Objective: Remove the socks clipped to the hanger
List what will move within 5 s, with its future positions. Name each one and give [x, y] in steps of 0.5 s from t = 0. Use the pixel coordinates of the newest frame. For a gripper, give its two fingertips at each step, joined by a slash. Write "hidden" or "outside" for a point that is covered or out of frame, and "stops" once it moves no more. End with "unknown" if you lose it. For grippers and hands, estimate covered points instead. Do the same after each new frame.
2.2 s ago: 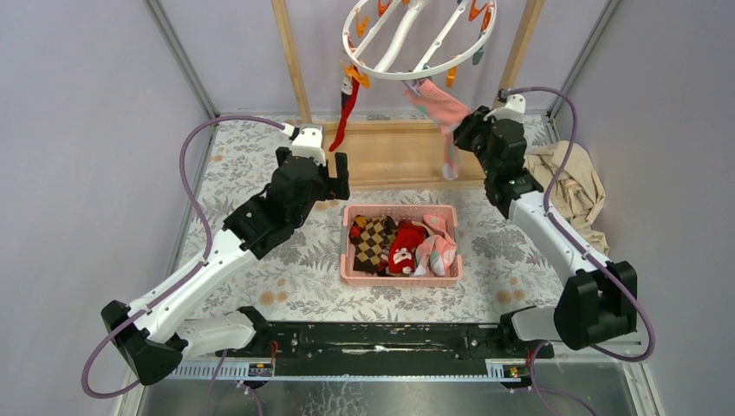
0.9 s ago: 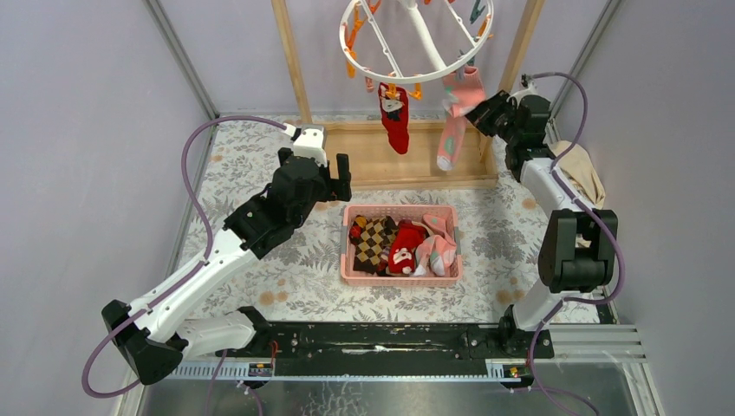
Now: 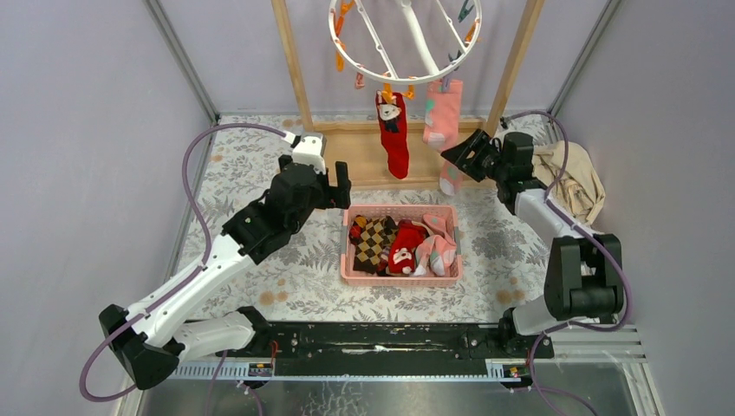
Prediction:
pink sock with green spots: [444, 129] [428, 136] [425, 137] [420, 136] [414, 134] [411, 134] [410, 134] [410, 134] [410, 134] [410, 135] [413, 147]
red Christmas sock: [393, 133] [371, 124] [373, 116] [371, 112] [365, 109] [359, 114] [361, 112] [360, 112] [359, 113] [360, 114] [364, 123]
robot's left gripper: [316, 180]/[353, 185] [314, 195]/[349, 200] [307, 212]/[339, 217] [310, 227]/[340, 228] [320, 236]/[349, 239] [308, 244]/[338, 245] [320, 234]/[352, 234] [327, 227]/[359, 229] [321, 227]/[353, 229] [320, 224]/[352, 226] [323, 219]/[354, 222]
robot's right gripper: [442, 153]/[455, 163] [450, 170]/[469, 181] [450, 204]/[473, 211] [454, 227]/[475, 235] [449, 233]/[474, 241] [450, 232]/[475, 242] [448, 204]/[472, 212] [431, 195]/[451, 199] [406, 178]/[422, 180] [406, 166]/[406, 166] [401, 151]/[401, 151]

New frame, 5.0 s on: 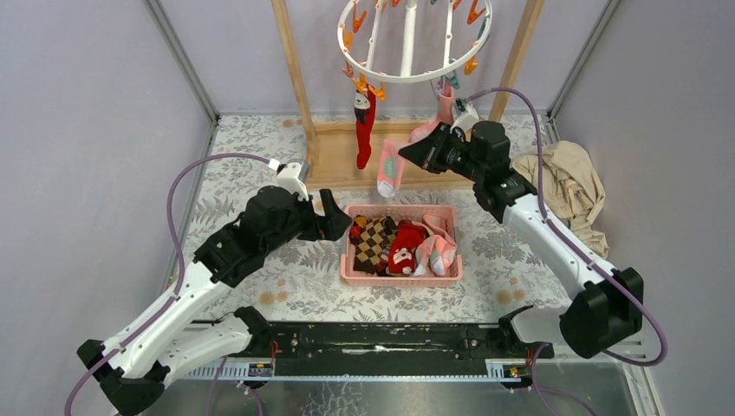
pink sock with green spots: [413, 147] [417, 147] [418, 145] [418, 150] [416, 154] [400, 149] [394, 150] [392, 152] stops
red Christmas sock: [364, 123] [378, 120] [387, 124] [380, 122] [373, 122] [367, 118] [360, 112] [354, 107] [348, 101] [345, 95] [348, 101]
robot's left gripper: [323, 219]/[354, 221] [346, 209]/[373, 213] [371, 200]/[395, 205] [386, 189]/[407, 198] [403, 195]/[403, 195] [390, 191]/[390, 191] [388, 183]/[388, 183] [388, 189]/[388, 189] [391, 189]/[391, 189] [391, 190]/[391, 190] [386, 190]/[386, 190]
robot's right gripper: [401, 151]/[401, 151] [405, 162]/[405, 162] [402, 165]/[402, 165] [400, 169]/[400, 169] [406, 175]/[406, 175] [413, 172]/[429, 174] [414, 115]/[437, 117] [397, 98]/[422, 99] [388, 103]/[403, 102] [393, 114]/[397, 114] [402, 118]/[405, 118]

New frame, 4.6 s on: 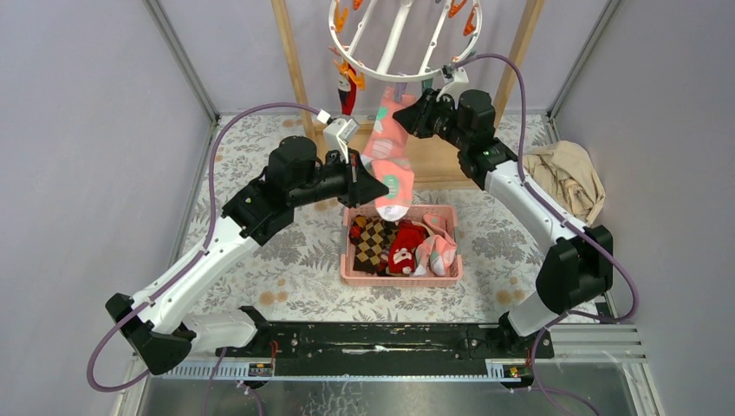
red Christmas sock: [347, 95] [349, 103] [347, 108] [360, 107] [349, 108] [357, 108] [350, 109] stops
robot's left gripper: [390, 191]/[390, 191] [384, 190]/[384, 190] [381, 190]/[381, 190] [378, 193]/[379, 194] [376, 193]/[378, 194] [375, 195]/[377, 196] [376, 195]/[378, 196] [376, 195]/[378, 196] [375, 183]/[377, 184] [371, 180]/[374, 181] [368, 181]/[370, 182]
robot's right gripper: [395, 114]/[398, 113] [404, 120]/[408, 120] [399, 131]/[421, 131] [408, 154]/[435, 154] [413, 161]/[440, 166] [421, 159]/[447, 159] [413, 142]/[436, 138] [406, 109]/[425, 107] [396, 99]/[412, 99] [395, 92]/[412, 92] [389, 83]/[406, 83]

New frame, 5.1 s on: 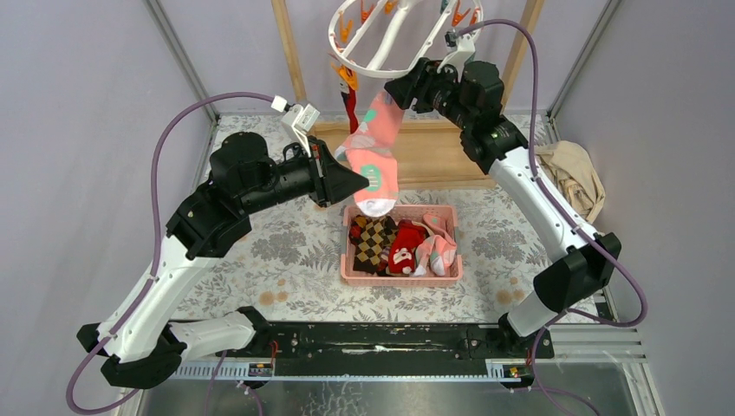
robot's right gripper: [386, 83]/[402, 83] [377, 84]/[393, 83] [375, 85]/[392, 84] [374, 102]/[391, 101] [374, 96]/[391, 95] [377, 88]/[387, 88] [378, 87]/[386, 87] [377, 94]/[401, 92] [389, 112]/[415, 109] [386, 104]/[408, 103] [371, 96]/[393, 94]

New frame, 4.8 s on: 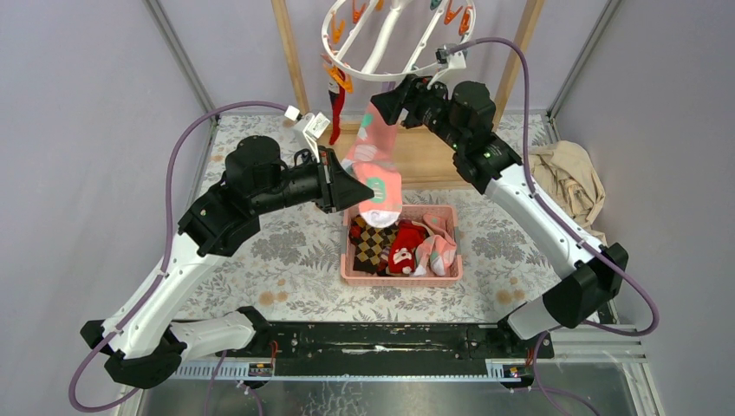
pink sock with green spots: [376, 164] [376, 165] [376, 165] [376, 165] [374, 177] [371, 196] [369, 214] [374, 222] [378, 231] [386, 237] [396, 242]
robot's left gripper: [373, 193]/[376, 194] [371, 193]/[373, 194] [371, 193]/[373, 194] [371, 194]/[373, 195] [371, 194]/[374, 195] [371, 194]/[373, 195] [371, 194]/[374, 195] [380, 200]/[382, 200] [386, 224]/[389, 224] [396, 251]/[398, 252] [391, 265]/[399, 267]
robot's right gripper: [373, 97]/[394, 95] [375, 93]/[397, 91] [375, 91]/[395, 89] [377, 83]/[395, 82] [378, 82]/[393, 81] [381, 82]/[388, 81] [376, 102]/[403, 100] [400, 137]/[430, 135] [412, 164]/[441, 162] [409, 184]/[437, 181] [404, 200]/[430, 197]

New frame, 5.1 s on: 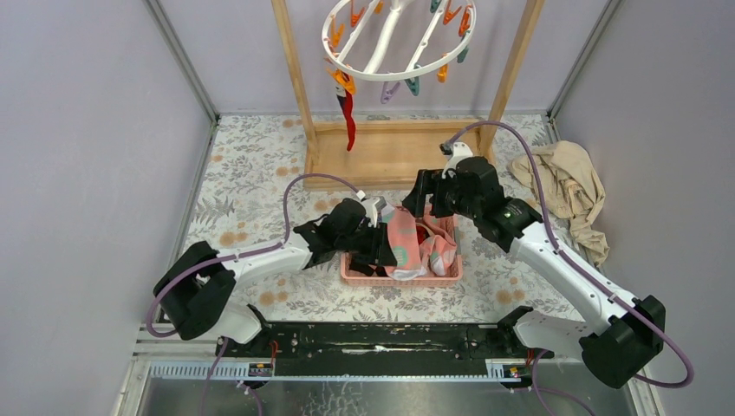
pink sock with green spots: [399, 244] [396, 244] [397, 244] [395, 244] [393, 244] [396, 243] [384, 228] [379, 218] [378, 214] stops
pink plastic basket: [401, 245] [401, 245] [401, 245] [401, 245] [401, 245] [404, 245] [396, 238] [389, 230] stops
robot's left gripper: [390, 265]/[401, 267] [385, 253]/[408, 261] [374, 253]/[399, 261] [358, 246]/[386, 254] [350, 240]/[379, 248] [350, 241]/[380, 248] [351, 240]/[380, 248] [350, 239]/[380, 247] [349, 236]/[379, 243] [349, 235]/[379, 241] [347, 229]/[378, 236]
robot's right gripper: [404, 202]/[430, 200] [406, 210]/[433, 208] [408, 216]/[434, 213] [392, 235]/[415, 229] [404, 246]/[422, 241] [421, 241]/[436, 237] [394, 231]/[409, 227] [381, 217]/[403, 210] [391, 194]/[419, 184] [398, 79]/[433, 73] [395, 58]/[428, 54]

